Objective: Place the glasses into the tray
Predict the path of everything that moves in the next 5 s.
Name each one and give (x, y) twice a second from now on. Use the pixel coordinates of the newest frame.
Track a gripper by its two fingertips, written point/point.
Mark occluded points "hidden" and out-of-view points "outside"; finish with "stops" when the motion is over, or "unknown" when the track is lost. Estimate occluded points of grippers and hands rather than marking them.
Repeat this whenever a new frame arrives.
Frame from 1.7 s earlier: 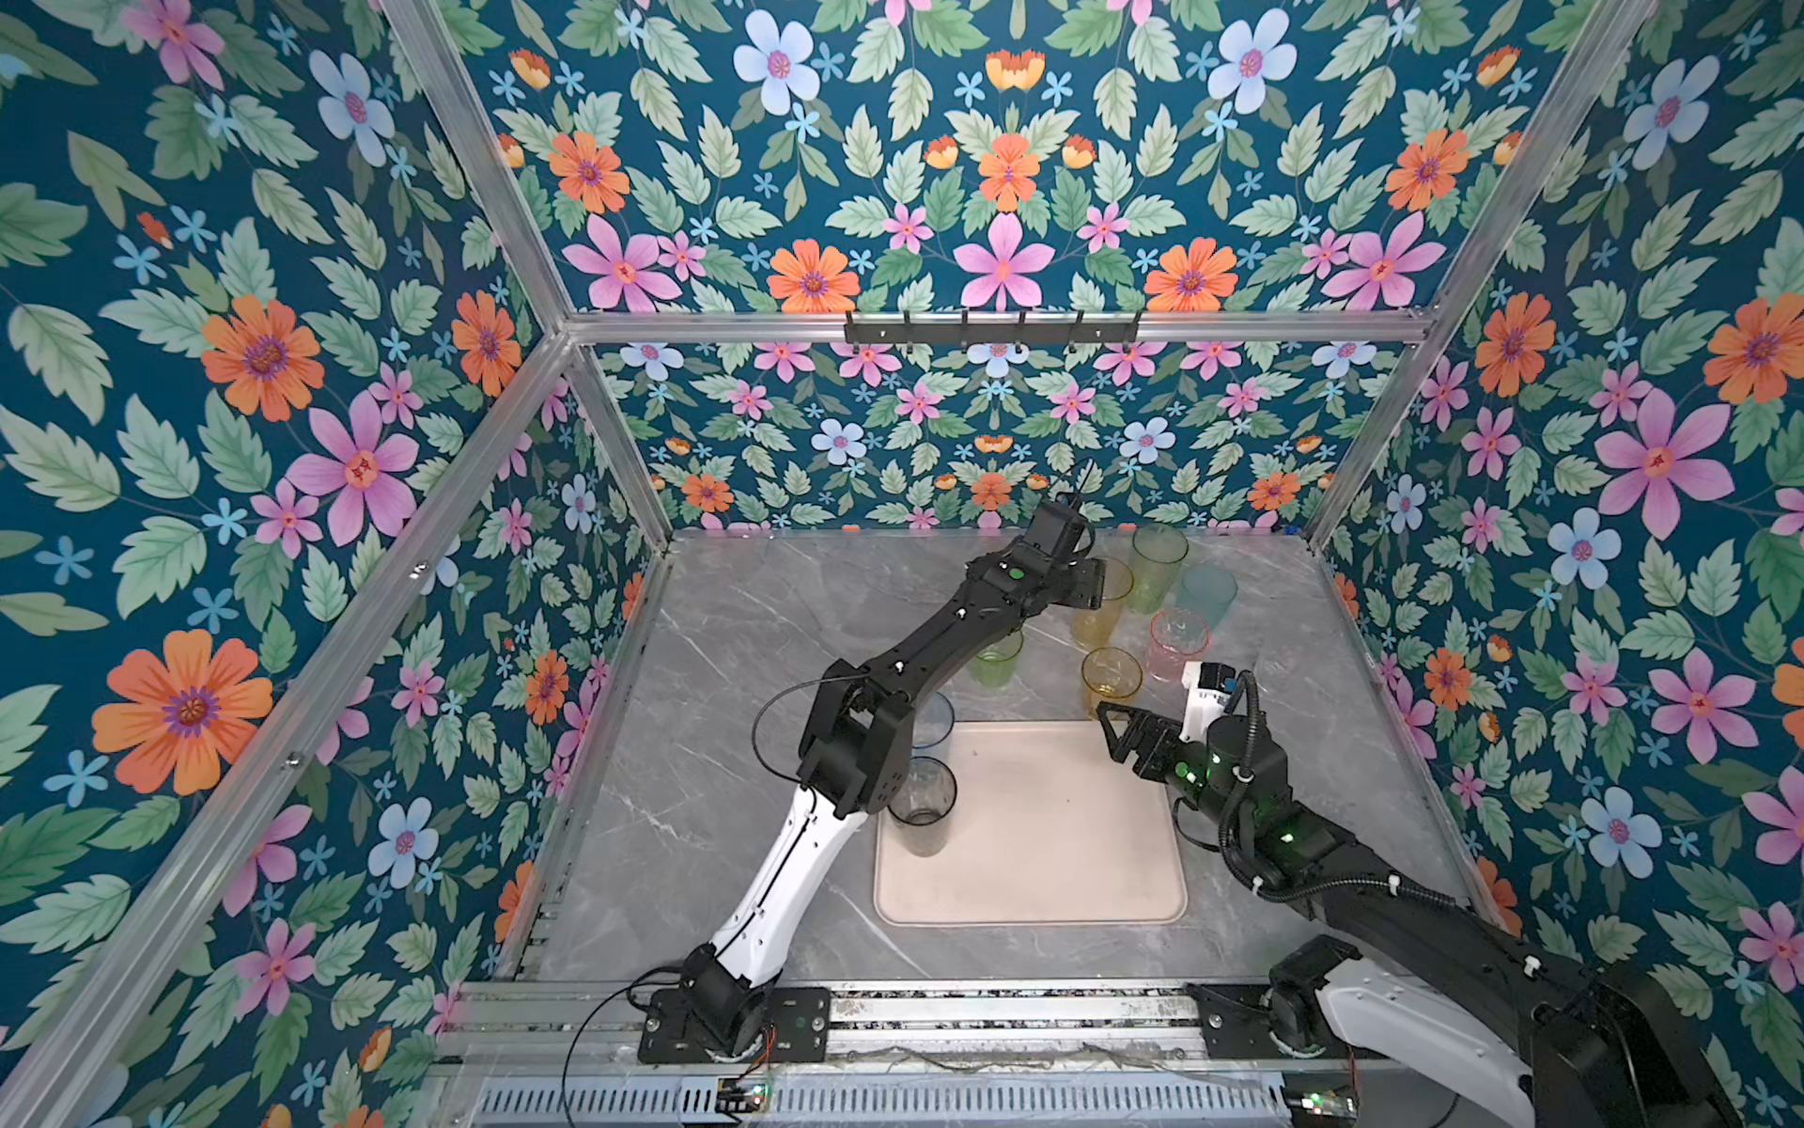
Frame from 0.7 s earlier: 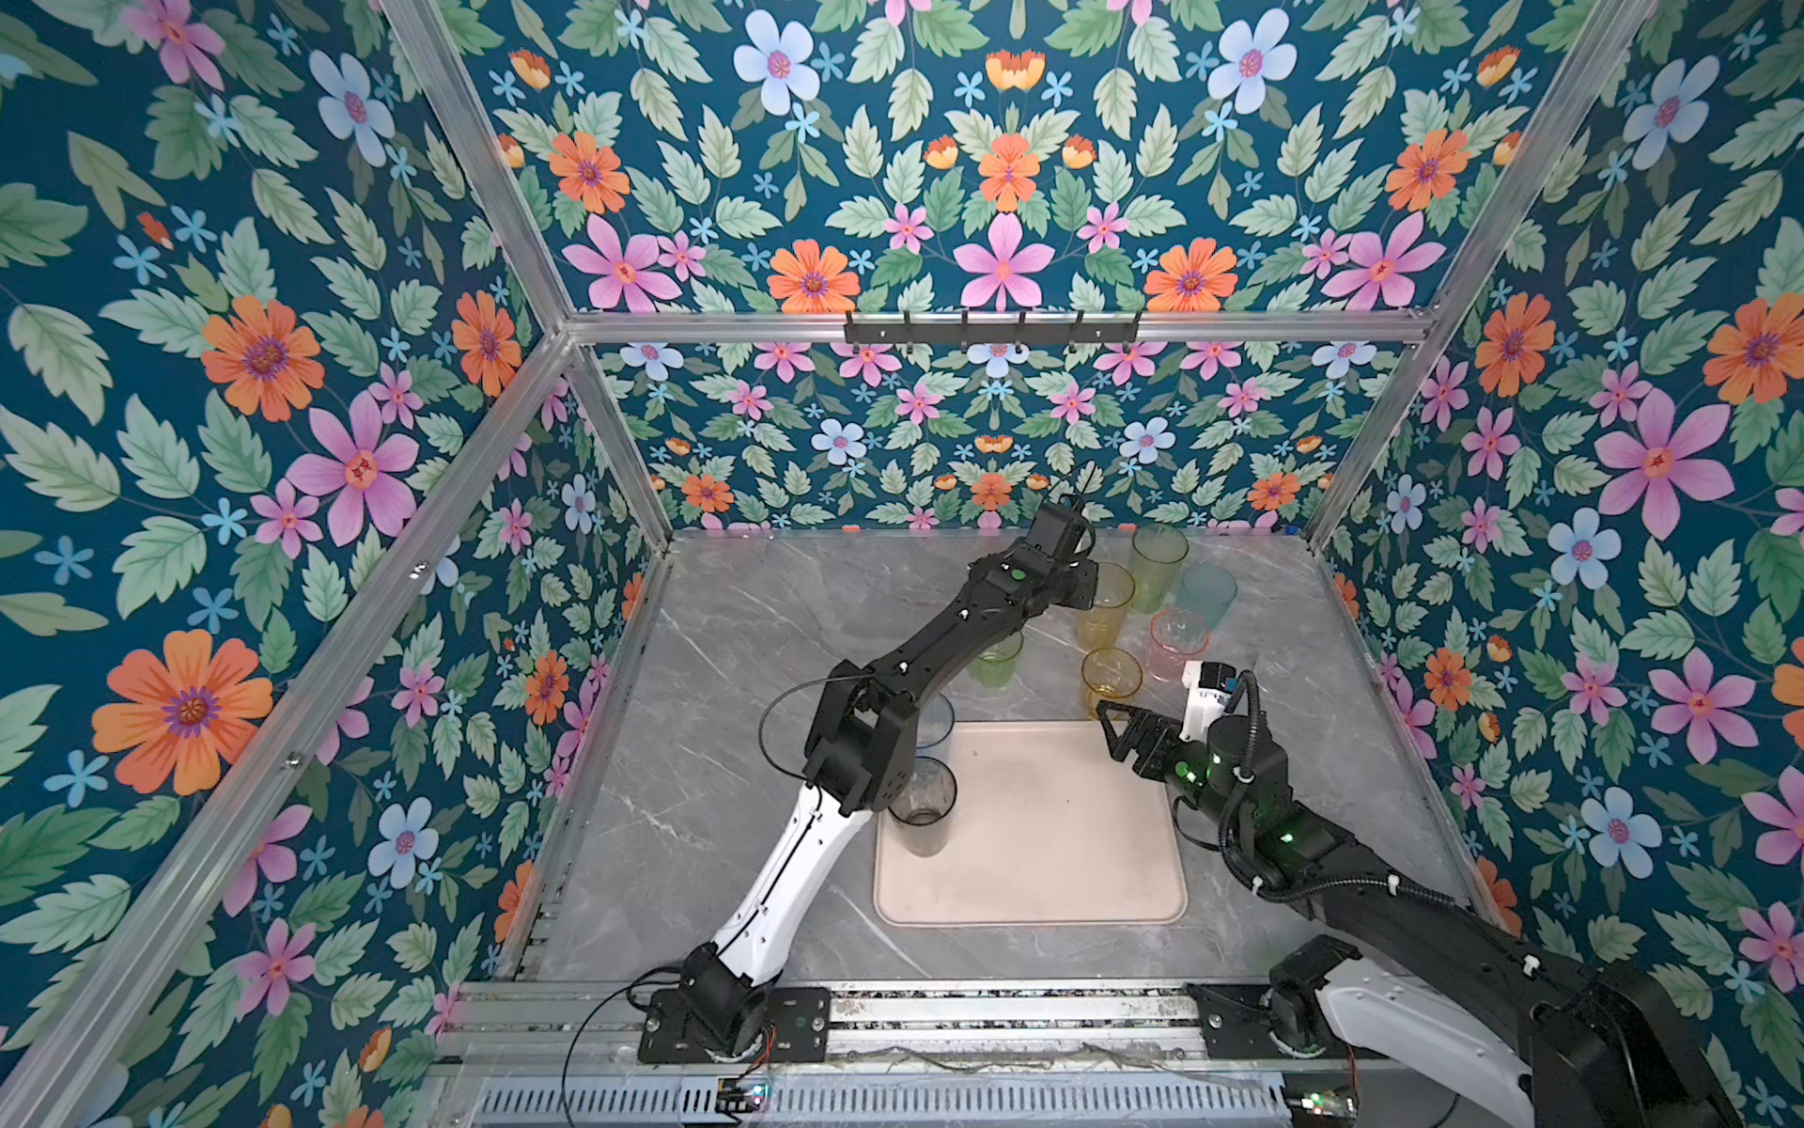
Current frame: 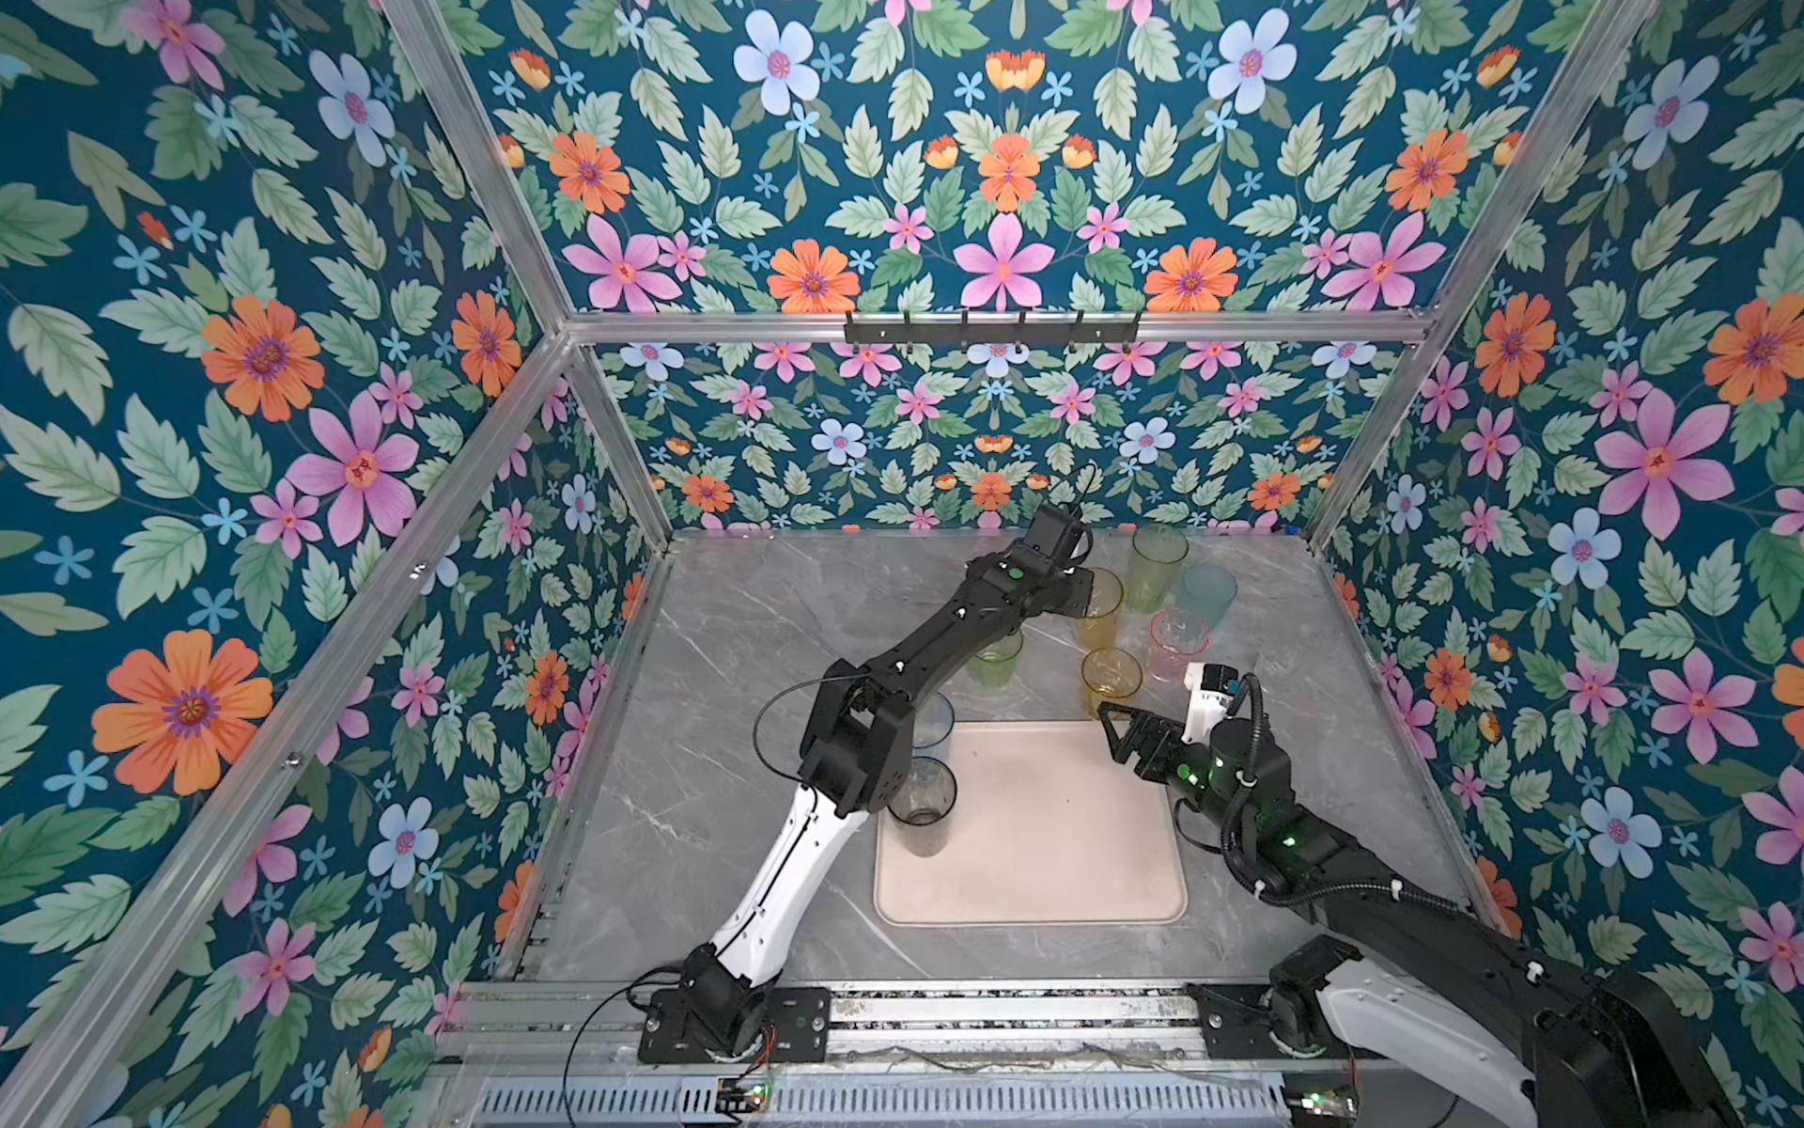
tall yellow glass: (1096, 606) (1095, 605) (1090, 600) (1069, 582) (1033, 569) (995, 609) (1007, 686) (1023, 773) (1004, 857) (975, 880) (956, 885)
left gripper: (1082, 603)/(1071, 606) (1079, 605)/(1068, 608) (1074, 603)/(1063, 606) (1055, 589)/(1044, 592) (1018, 580)/(1007, 583) (978, 615)/(967, 618) (986, 697)/(975, 698) (998, 790)/(987, 787) (978, 877)/(967, 871) (947, 902)/(936, 897) (927, 908)/(916, 902)

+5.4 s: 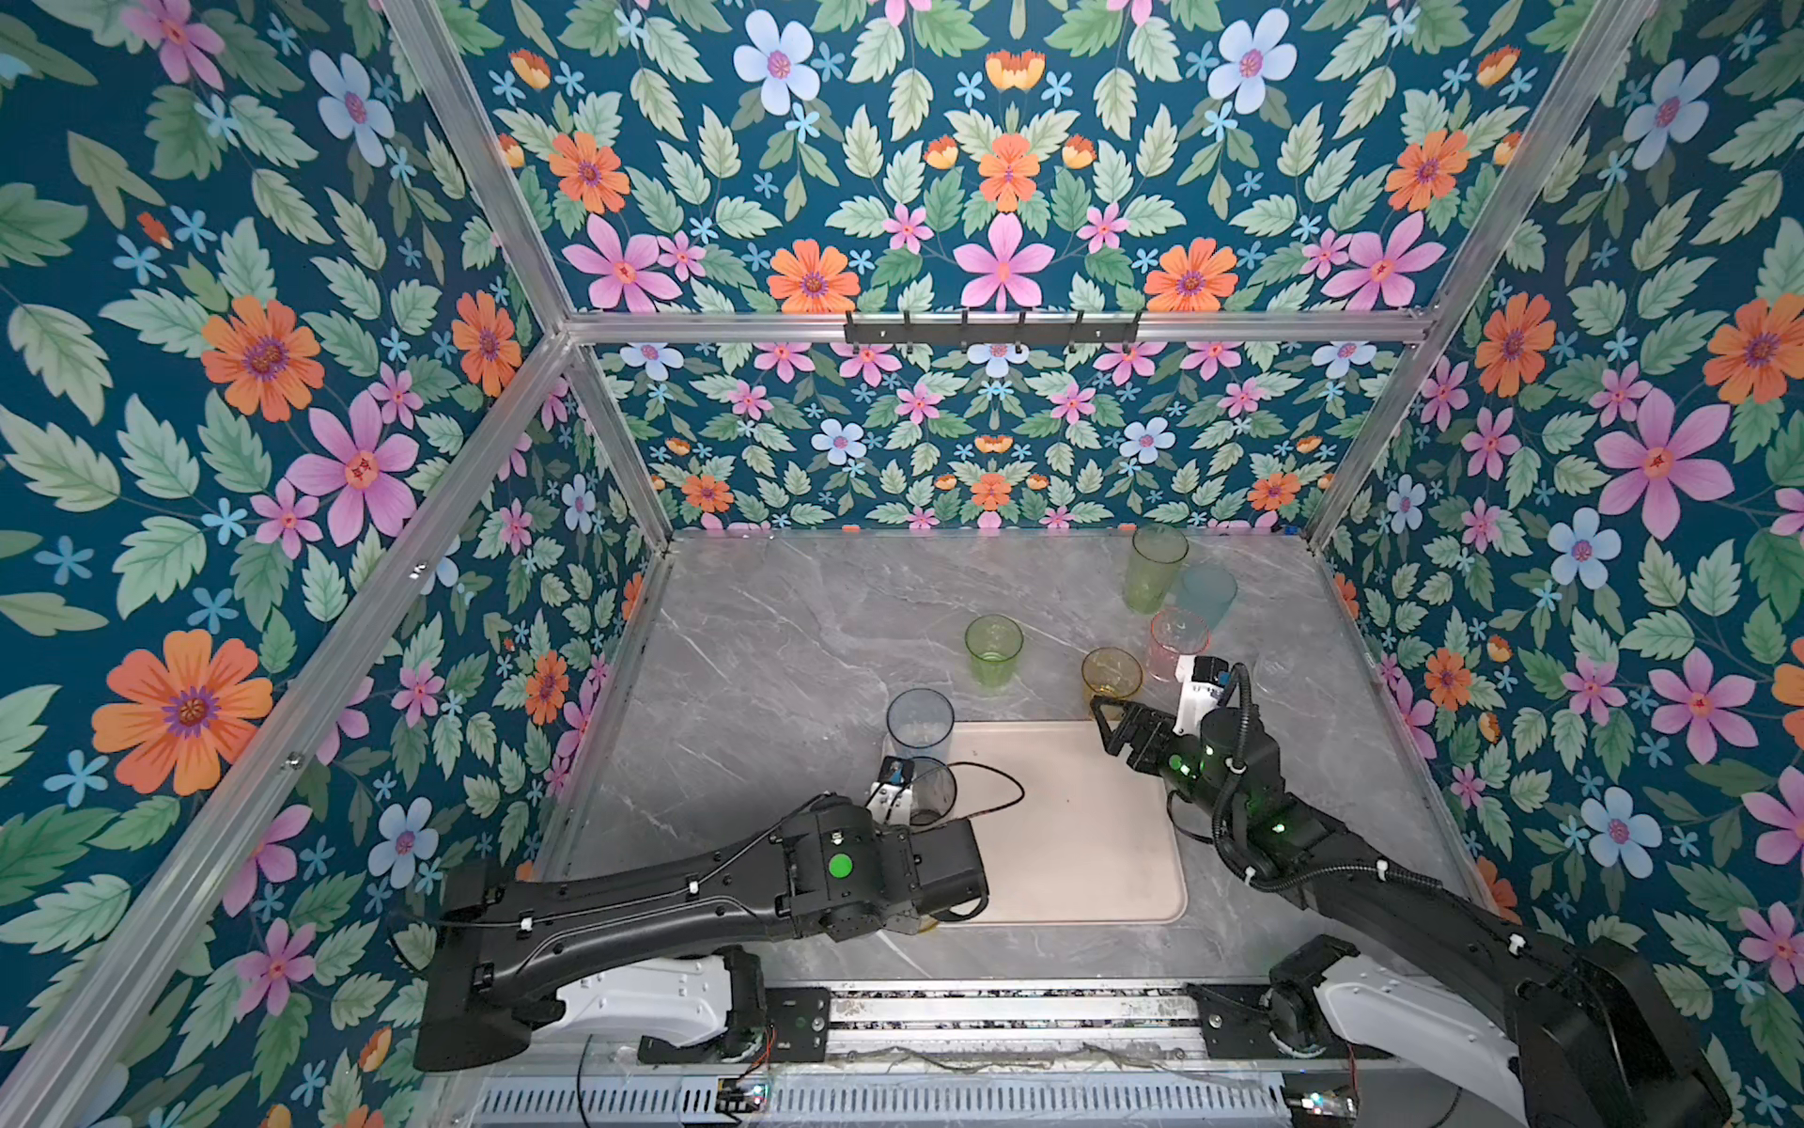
left gripper: (908, 905)/(896, 900) (899, 895)/(888, 891) (896, 889)/(885, 888) (901, 888)/(883, 888) (912, 886)/(877, 883) (914, 879)/(877, 877) (916, 872)/(877, 870) (928, 825)/(884, 822) (920, 723)/(883, 720) (889, 683)/(854, 682) (876, 662)/(844, 662)
right gripper: (1094, 702)/(1108, 750) (1094, 702)/(1108, 750) (1094, 702)/(1108, 750) (1094, 702)/(1108, 750) (1094, 702)/(1108, 750) (1094, 702)/(1108, 750) (1094, 702)/(1108, 750) (1094, 702)/(1108, 750) (1101, 663)/(1113, 711) (1127, 610)/(1129, 654) (1163, 553)/(1157, 592)

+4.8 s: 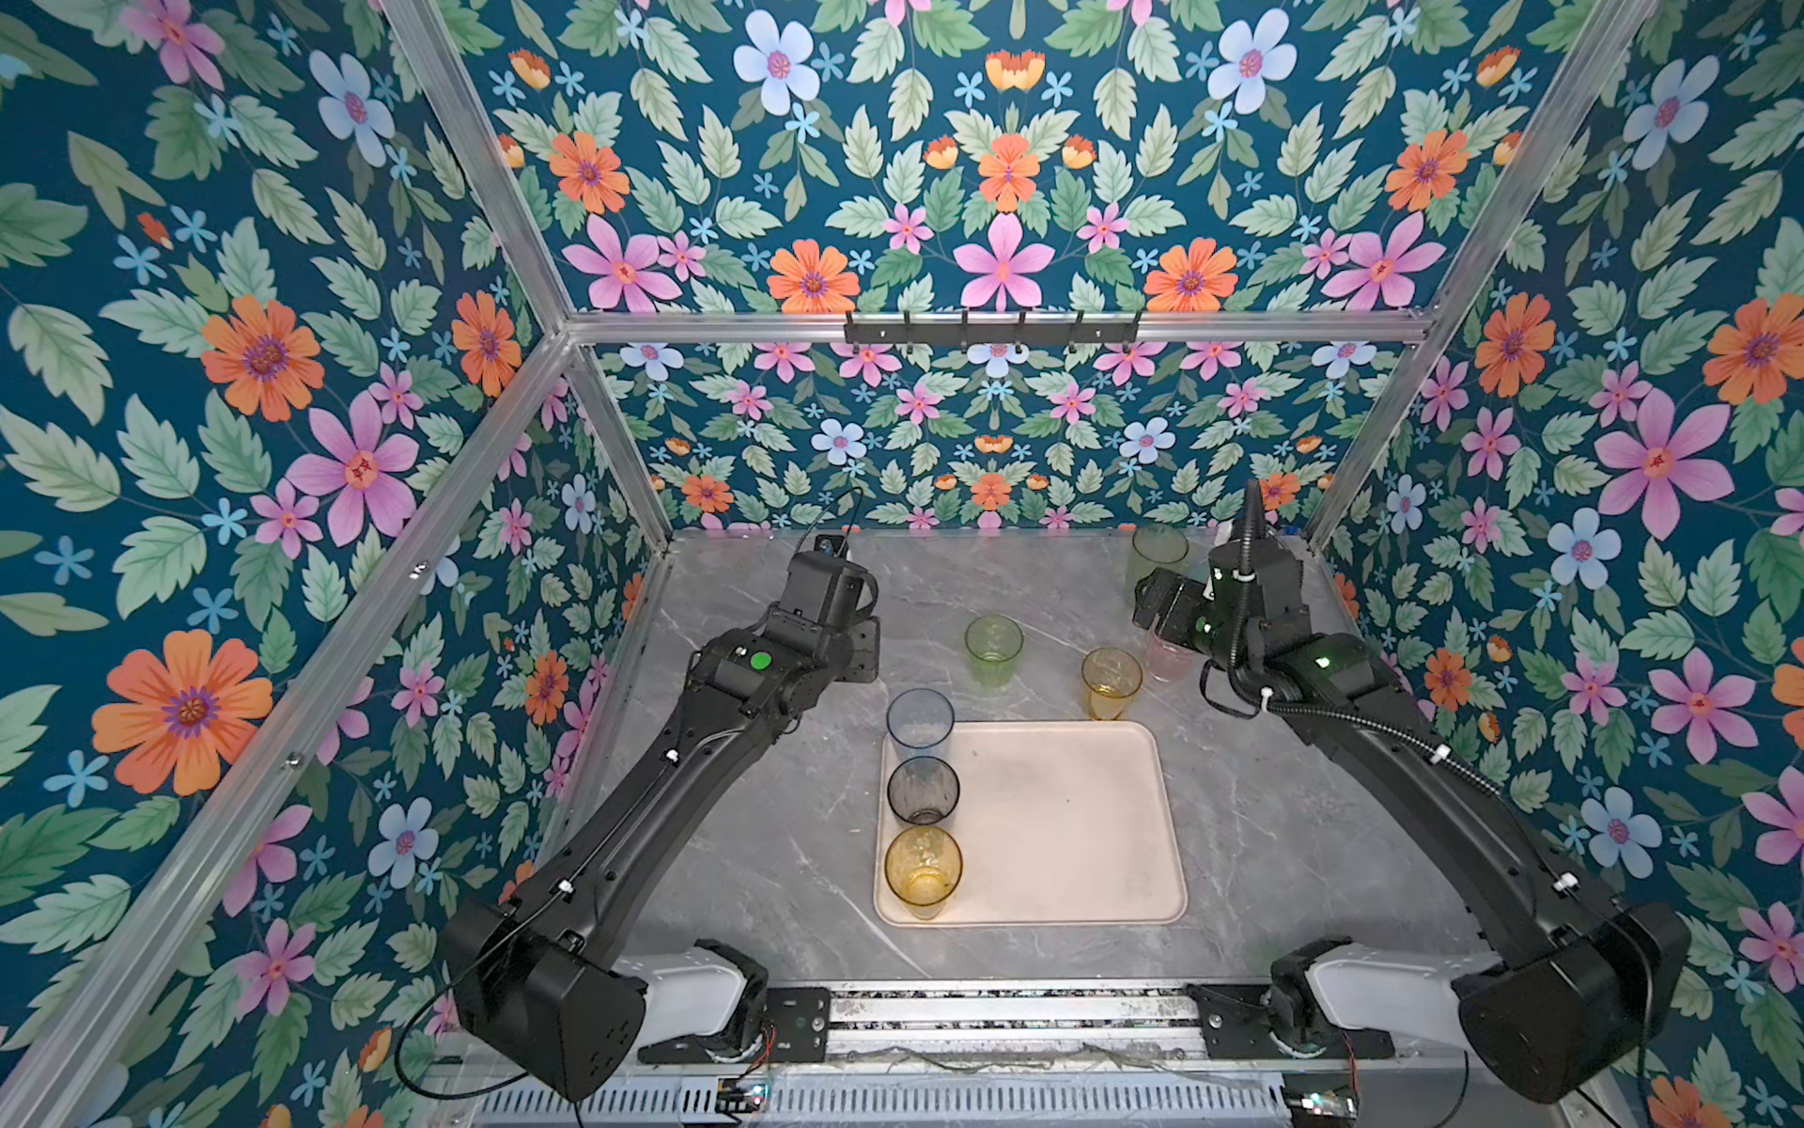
tall green glass: (1153, 567) (1153, 567) (1153, 567) (1153, 567) (1153, 567) (1149, 560) (1146, 553) (1144, 547) (1134, 530) (1110, 539) (1091, 593)
left gripper: (871, 668)/(837, 668) (881, 657)/(850, 657) (888, 657)/(857, 657) (885, 663)/(854, 663) (877, 668)/(846, 668) (878, 669)/(847, 669) (879, 671)/(848, 671) (879, 671)/(848, 671) (864, 672)/(833, 673) (835, 668)/(804, 673) (813, 669)/(782, 678)
right gripper: (1142, 581)/(1139, 623) (1177, 531)/(1173, 566) (1170, 519)/(1190, 547) (1167, 525)/(1190, 547) (1164, 539)/(1190, 556) (1163, 541)/(1184, 554) (1162, 543)/(1178, 553) (1161, 539)/(1175, 550) (1154, 521)/(1165, 532) (1134, 530)/(1146, 540) (1111, 579)/(1123, 587)

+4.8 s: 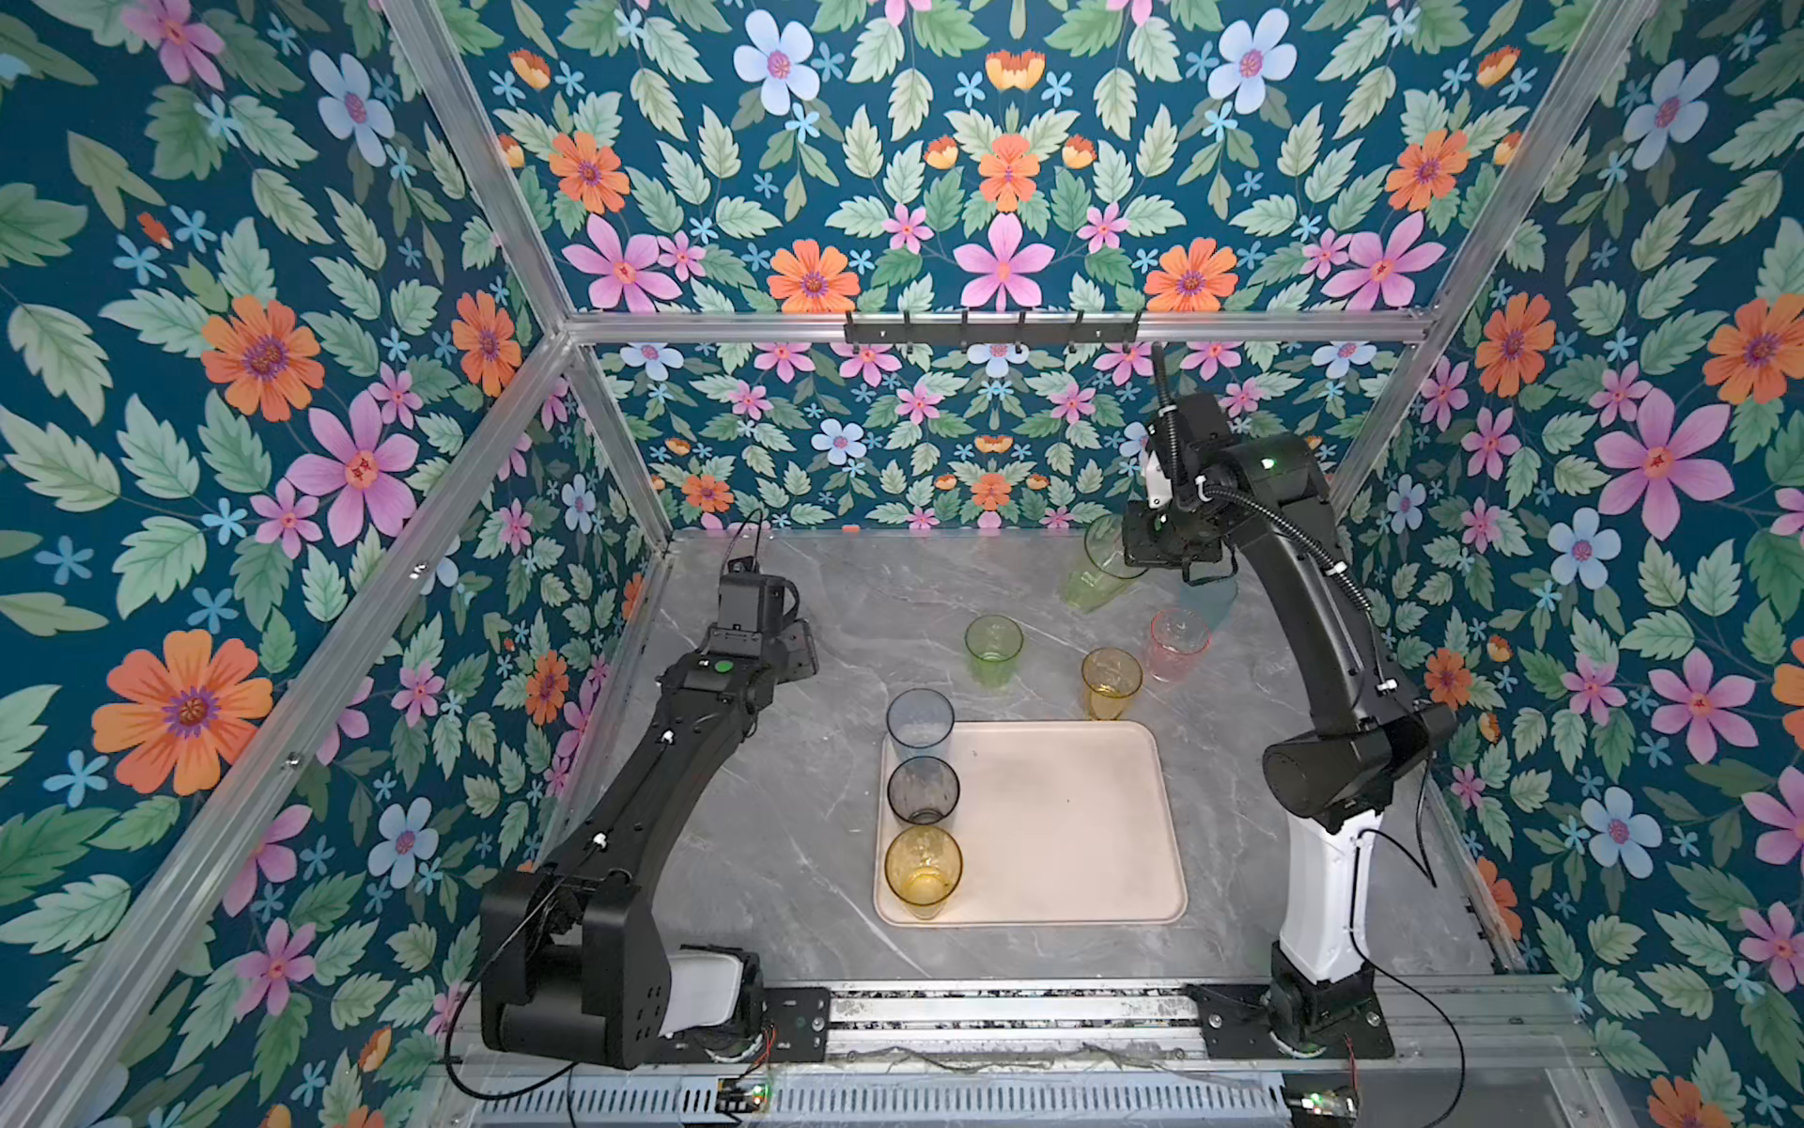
tall green glass: (1105, 561) (1069, 641) (1047, 688) (1041, 711) (1034, 721) stops
right gripper: (1127, 550)/(1139, 558) (1085, 623)/(1099, 630) (1055, 670)/(1069, 676) (1049, 696)/(1063, 702) (1042, 709)/(1056, 714) (1034, 716)/(1049, 722) (1030, 715)/(1055, 721) (1026, 713)/(1063, 719) (1030, 687)/(1069, 692) (1073, 634)/(1110, 640) (1129, 595)/(1163, 605)

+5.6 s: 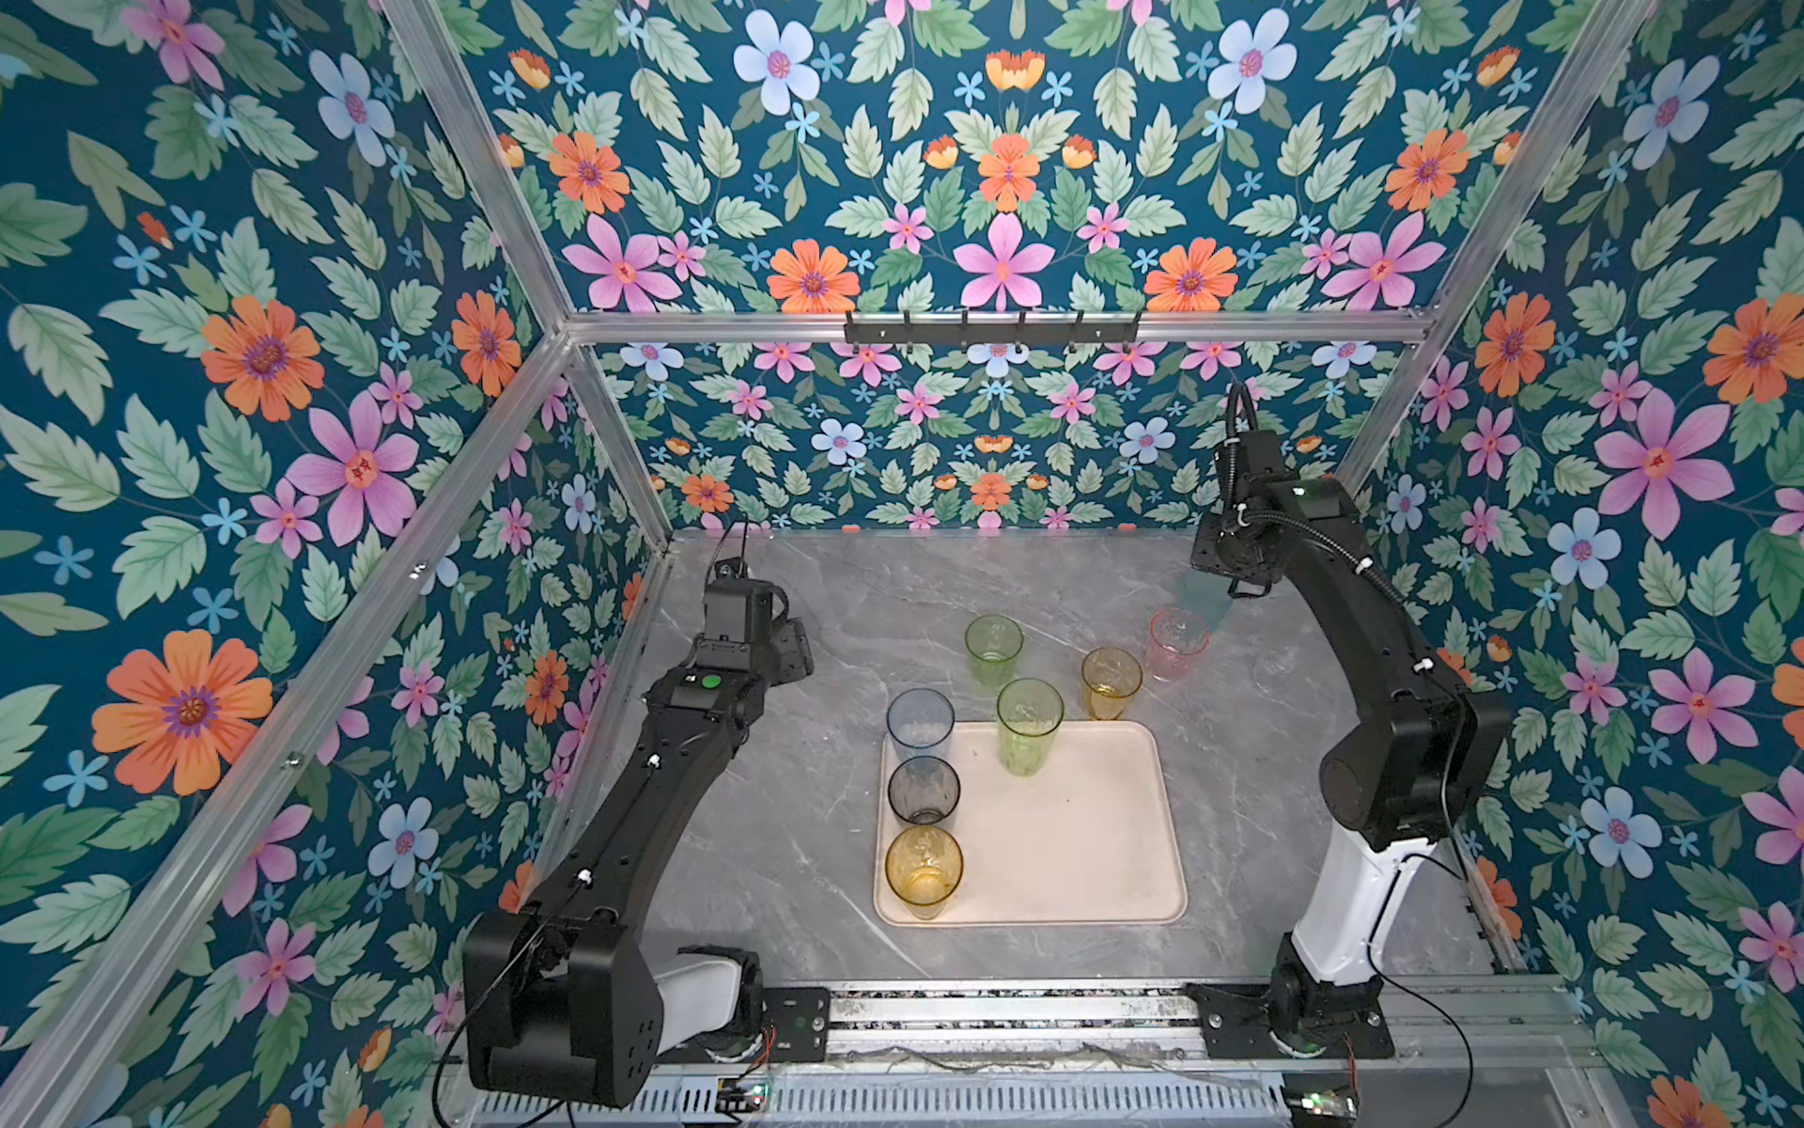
frosted teal glass: (1198, 606) (1198, 606) (1198, 606) (1198, 606) (1198, 603) (1198, 603) (1201, 606) (1216, 579) (1215, 572) (1190, 612) (1173, 652)
right gripper: (1195, 558)/(1226, 575) (1212, 564)/(1243, 587) (1215, 584)/(1246, 606) (1210, 590)/(1239, 611) (1209, 592)/(1223, 603) (1209, 592)/(1223, 603) (1212, 595)/(1226, 606) (1231, 570)/(1243, 581) (1236, 566)/(1247, 578) (1215, 603)/(1223, 618) (1204, 646)/(1209, 660)

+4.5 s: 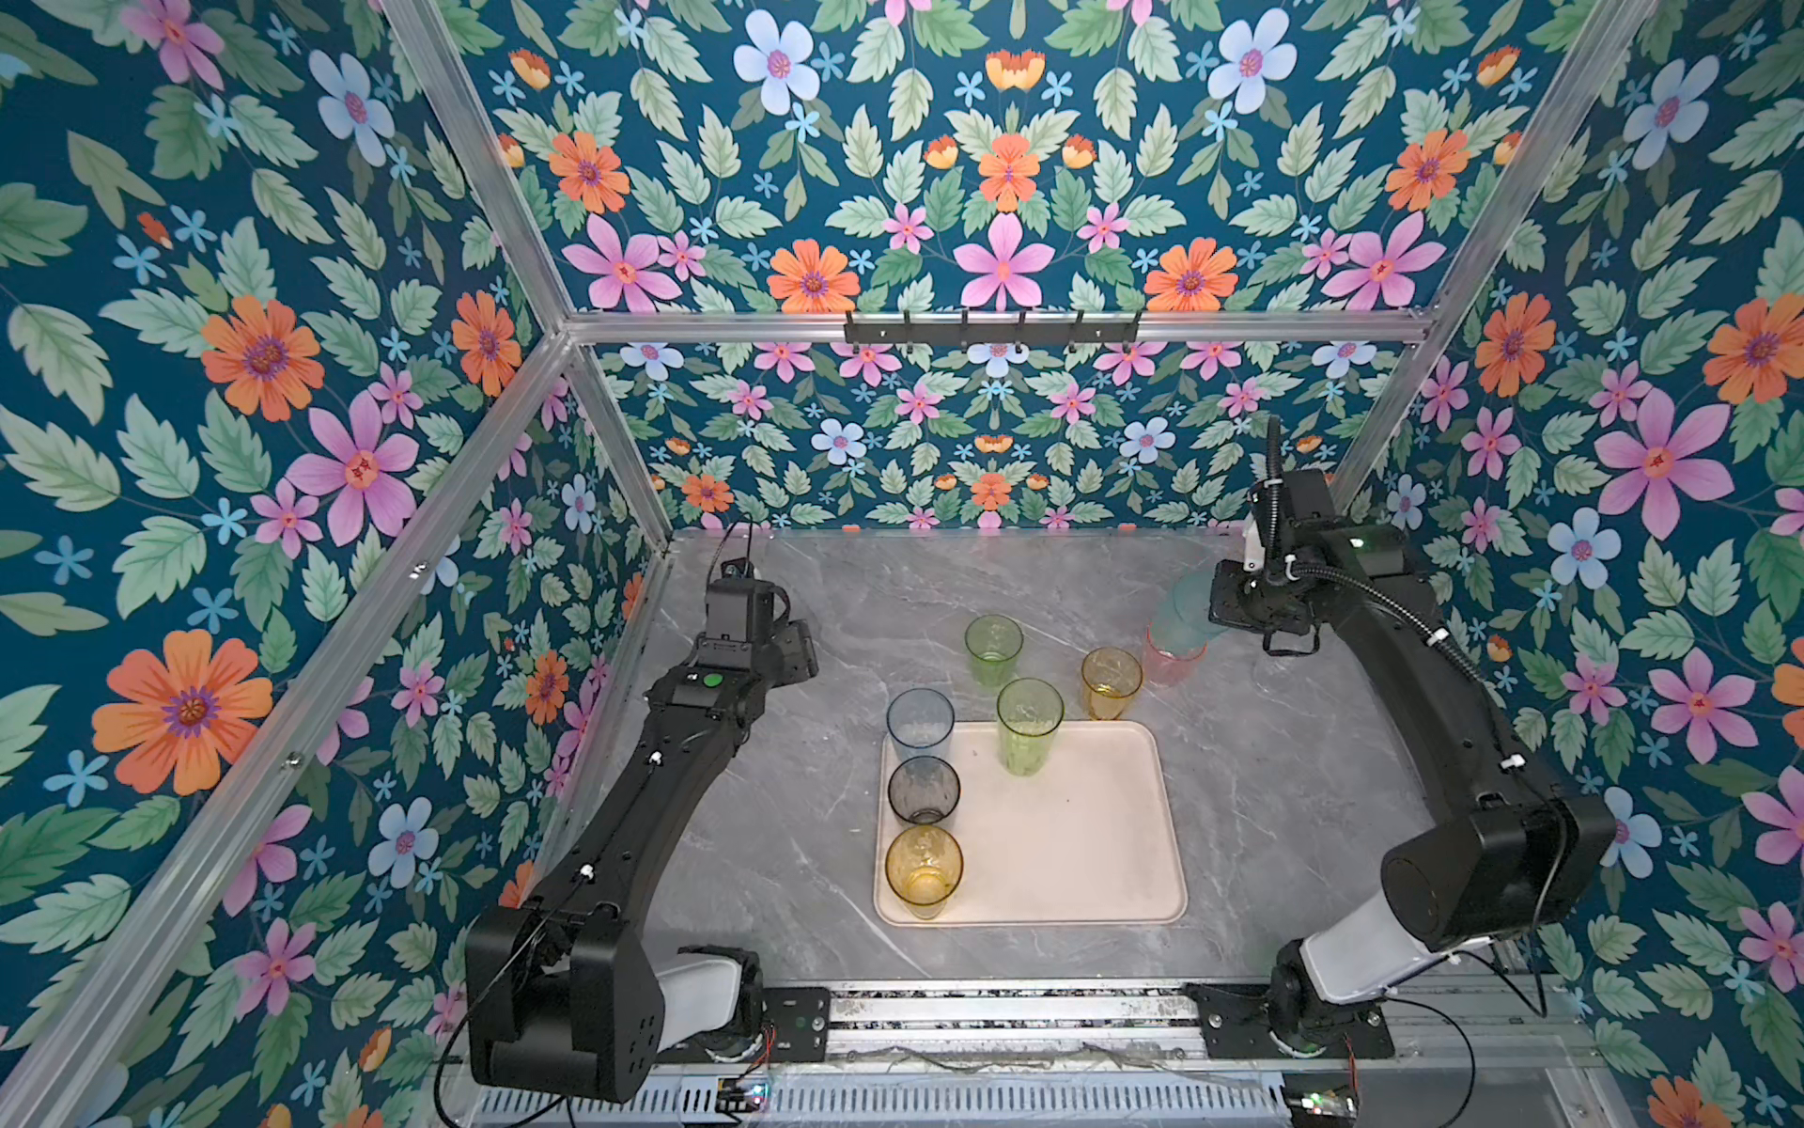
frosted teal glass: (1190, 612) (1173, 652) (1150, 708) (1117, 753) (1082, 790) (1052, 791) (1042, 796) stops
right gripper: (1215, 603)/(1223, 618) (1204, 646)/(1209, 660) (1181, 702)/(1187, 716) (1140, 748)/(1148, 762) (1097, 784)/(1106, 798) (1063, 785)/(1072, 798) (1051, 788)/(1061, 800) (1042, 788)/(1054, 799) stops

